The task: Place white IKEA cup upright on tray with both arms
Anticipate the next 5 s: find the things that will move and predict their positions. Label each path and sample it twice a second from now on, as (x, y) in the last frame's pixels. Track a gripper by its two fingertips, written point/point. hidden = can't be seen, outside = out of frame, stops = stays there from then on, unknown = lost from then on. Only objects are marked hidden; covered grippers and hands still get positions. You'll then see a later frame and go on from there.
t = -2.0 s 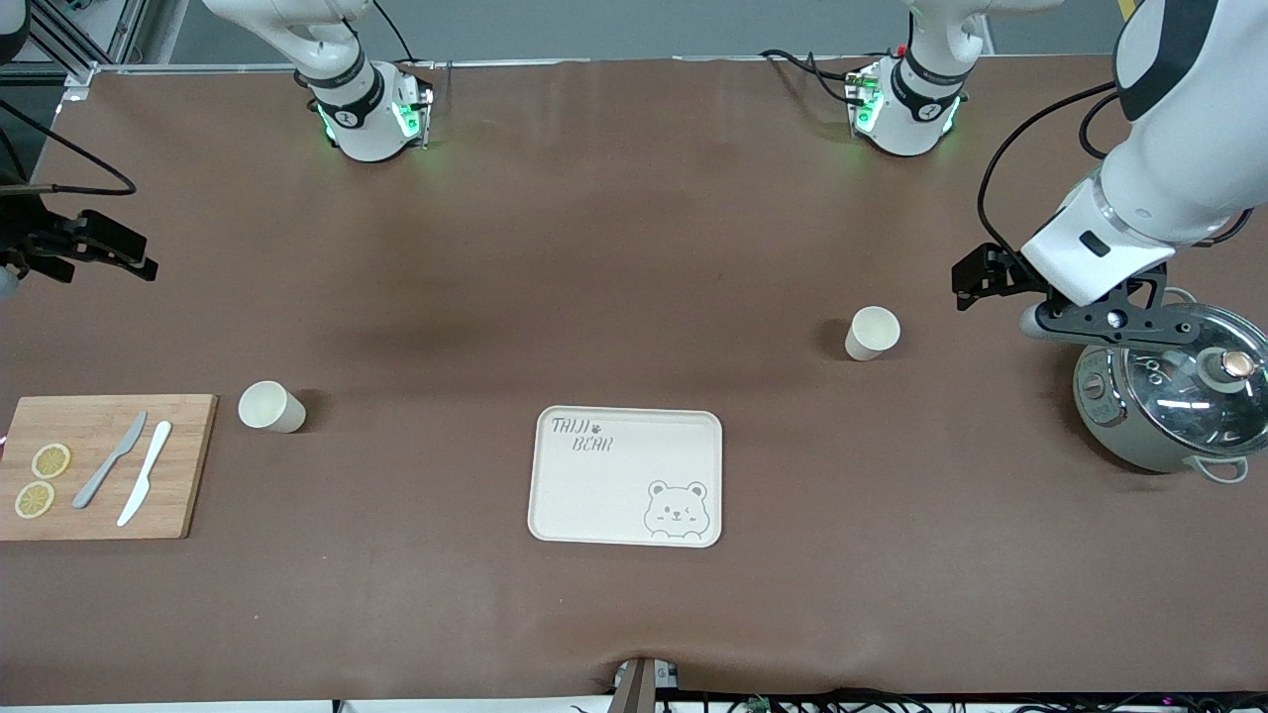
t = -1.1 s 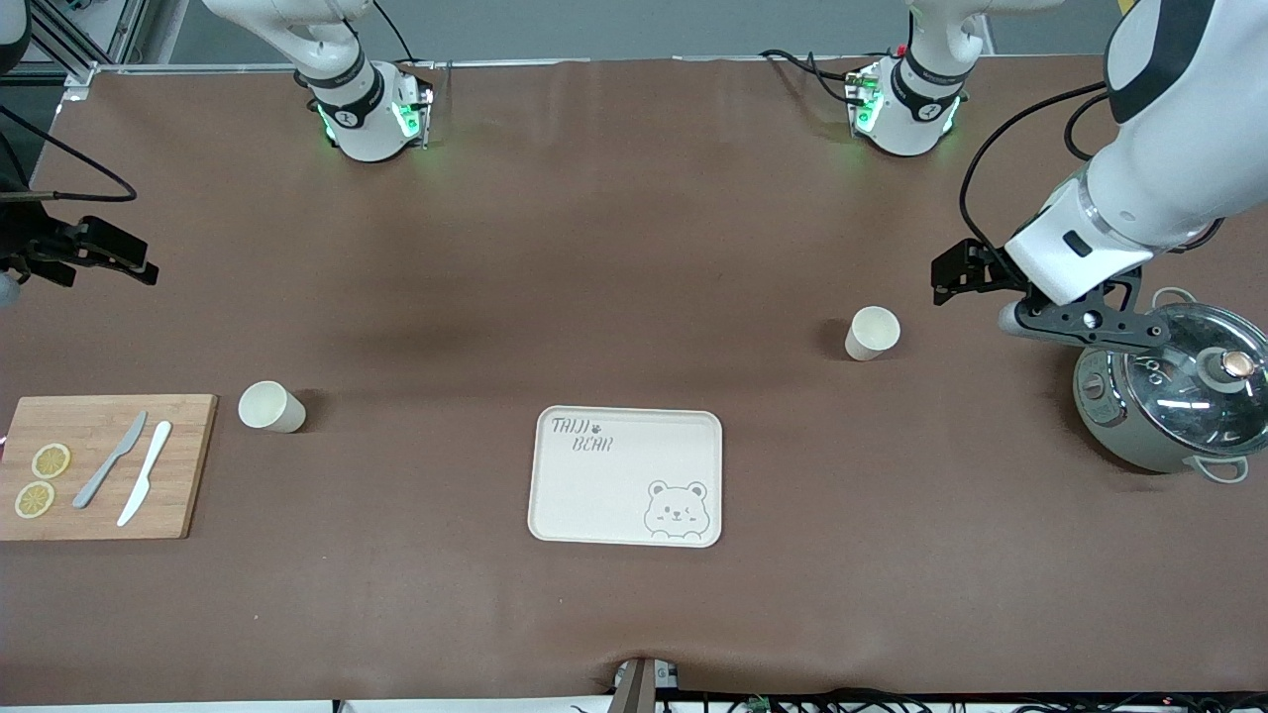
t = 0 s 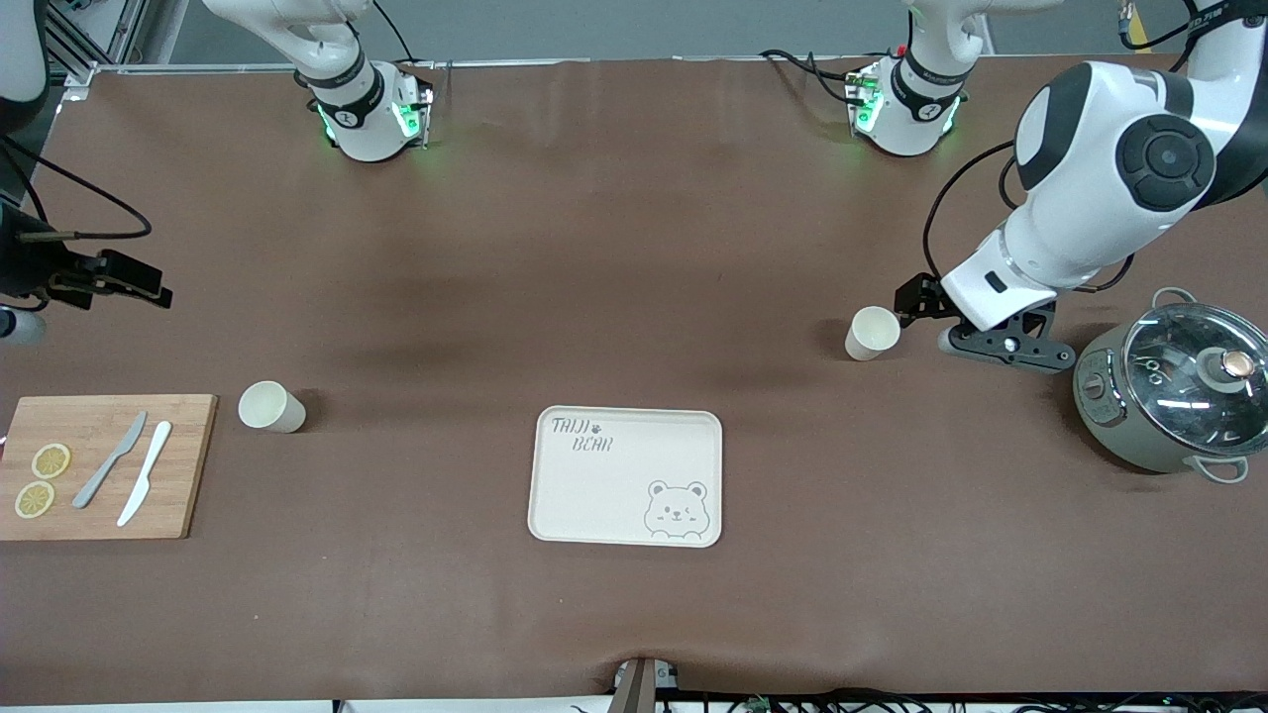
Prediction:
white cup: (872, 333) (872, 333) (872, 333) (872, 333) (872, 333) (872, 333) (872, 333) (872, 335) (869, 344) (853, 359) (827, 380)
robot's left gripper: (904, 322)/(971, 336) (884, 323)/(944, 335) (882, 318)/(938, 328) (886, 330)/(940, 340) (874, 343)/(927, 354) (872, 339)/(923, 350) (871, 337)/(922, 347) (880, 342)/(908, 348) (888, 347)/(890, 347) (877, 362)/(879, 362) (848, 380)/(850, 380)
robot's right gripper: (95, 303)/(168, 301) (101, 314)/(173, 313) (128, 336)/(194, 338) (131, 342)/(196, 344) (152, 353)/(214, 355) (164, 356)/(223, 360) (183, 373)/(239, 377) (181, 379)/(235, 385) (193, 384)/(246, 391) (202, 397)/(254, 403) (219, 396)/(269, 402)

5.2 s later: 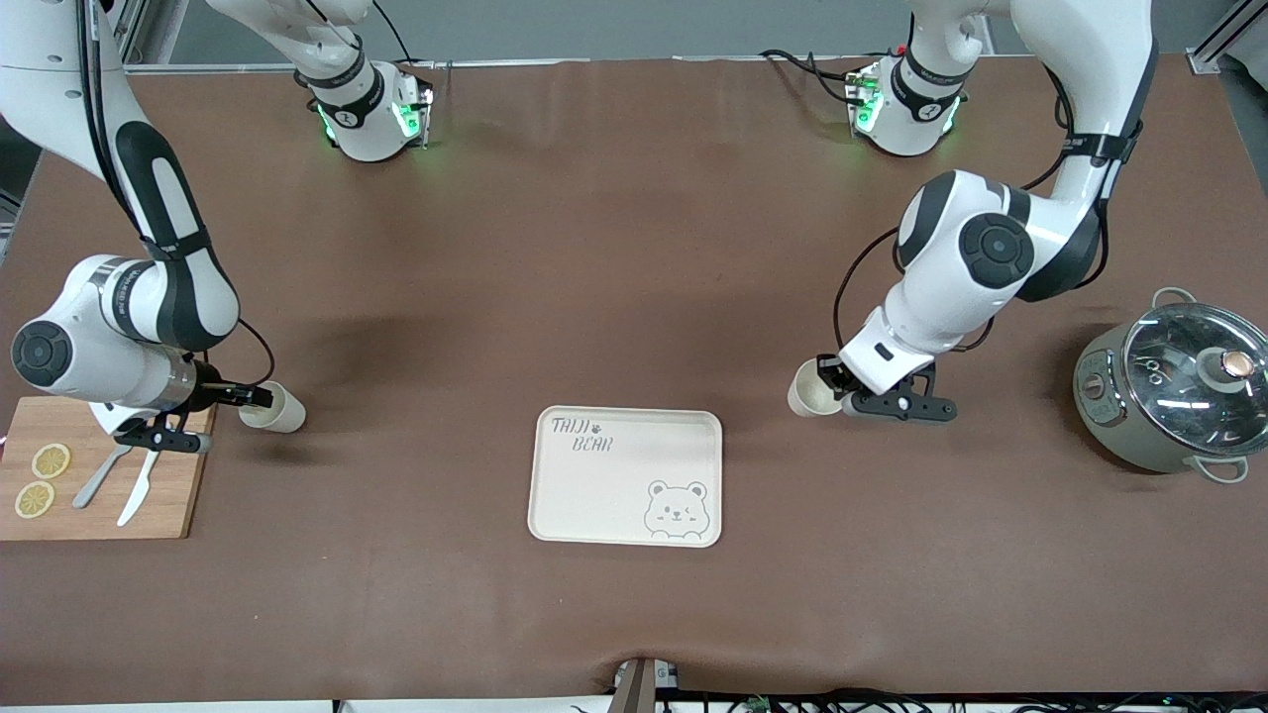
white cup: (816, 388) (780, 404) (734, 418) (710, 431) (693, 439) (678, 446) stops
white cup: (271, 406) (272, 406) (273, 403) (271, 398) (273, 391) (278, 384) (284, 382) (291, 381) (297, 380) (331, 385) (363, 389)
robot's left gripper: (837, 394)/(839, 394) (803, 410)/(805, 410) (753, 421)/(755, 421) (728, 432)/(729, 431) (713, 439)/(714, 439) (694, 449)/(695, 449) (694, 451)/(695, 451) (694, 451)/(696, 451) (694, 451)/(696, 451) (694, 450)/(695, 450) (679, 452)/(704, 450)
robot's right gripper: (230, 397)/(268, 401) (243, 399)/(260, 401) (250, 400)/(253, 401) (249, 395)/(251, 395) (250, 388)/(251, 388) (254, 381)/(256, 381) (262, 381)/(263, 382) (260, 382)/(262, 382) (273, 379)/(275, 379) (306, 381)/(308, 381) (333, 384)/(335, 384)

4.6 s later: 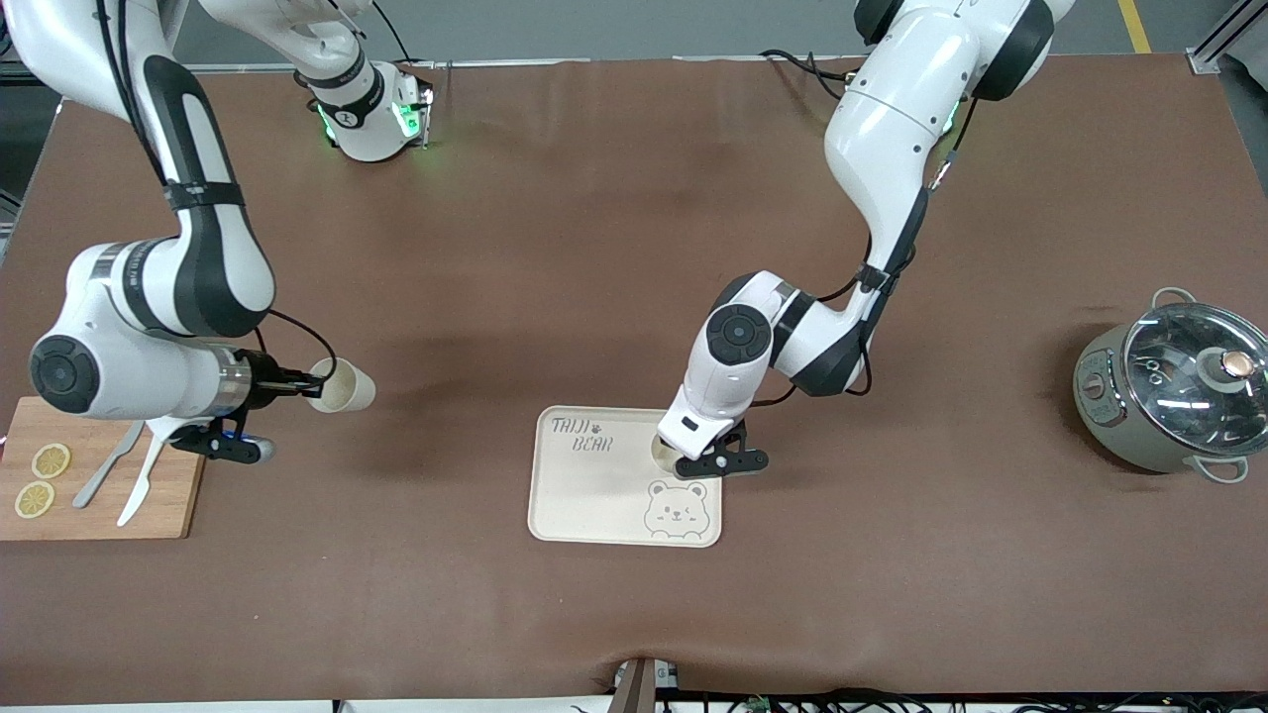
white cup: (341, 386) (372, 390) (402, 393) (445, 409) (492, 427) (531, 439) (550, 442) (564, 441) stops
robot's left gripper: (692, 451)/(694, 451) (674, 452)/(710, 449) (663, 455)/(718, 450) (682, 446)/(740, 441) (759, 425)/(826, 424) (849, 396)/(923, 403) (958, 384)/(1038, 396) (1012, 361)/(1093, 375) (1034, 323)/(1112, 338) (1037, 314)/(1117, 329) (1031, 308)/(1112, 323)
robot's right gripper: (319, 381)/(320, 382) (339, 384)/(340, 384) (380, 382)/(381, 383) (430, 392)/(432, 393) (480, 413)/(481, 414) (522, 425)/(524, 426) (541, 430)/(542, 431) (557, 427)/(559, 428) (558, 428)/(559, 429) (535, 420)/(561, 444) (492, 397)/(533, 435)

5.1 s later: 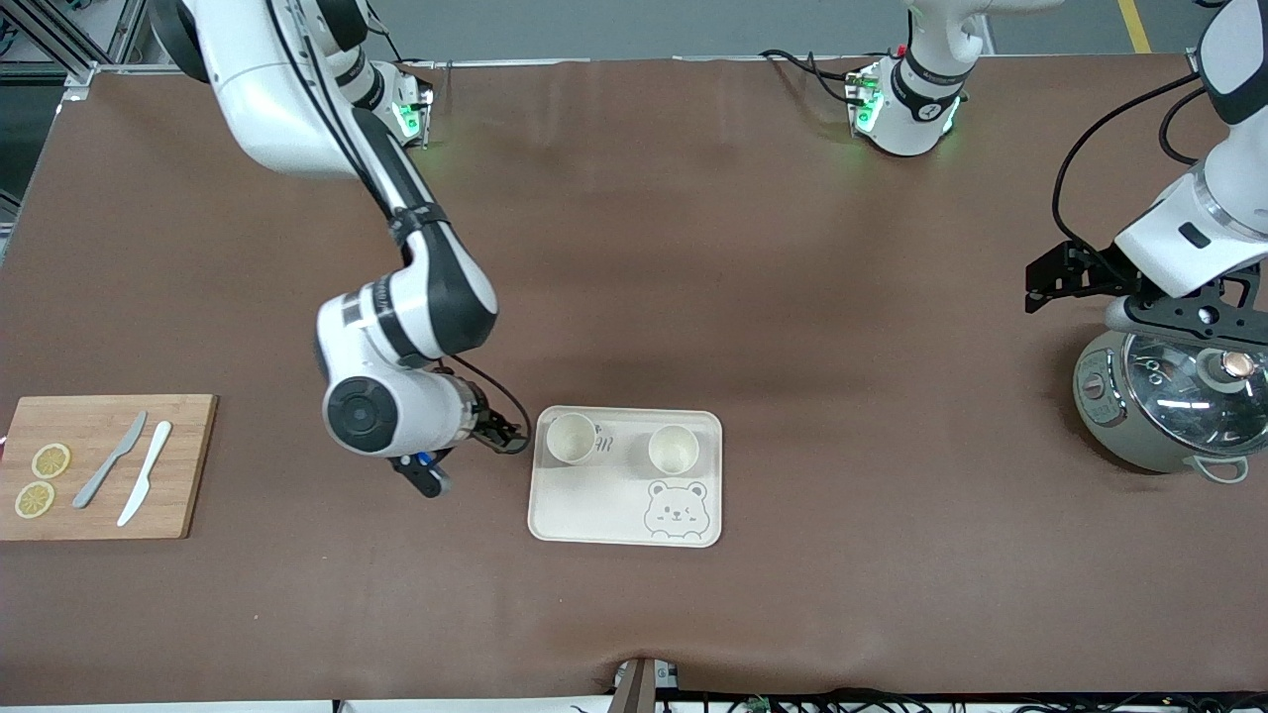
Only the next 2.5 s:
robot's left gripper: (1029, 307)/(1111, 322) (1030, 309)/(1112, 324) (1021, 302)/(1102, 318) (1019, 282)/(1101, 292) stops
robot's right gripper: (473, 389)/(515, 428) (385, 375)/(428, 421) (284, 367)/(335, 407) (220, 356)/(279, 386) (150, 339)/(219, 359) (101, 291)/(173, 309)

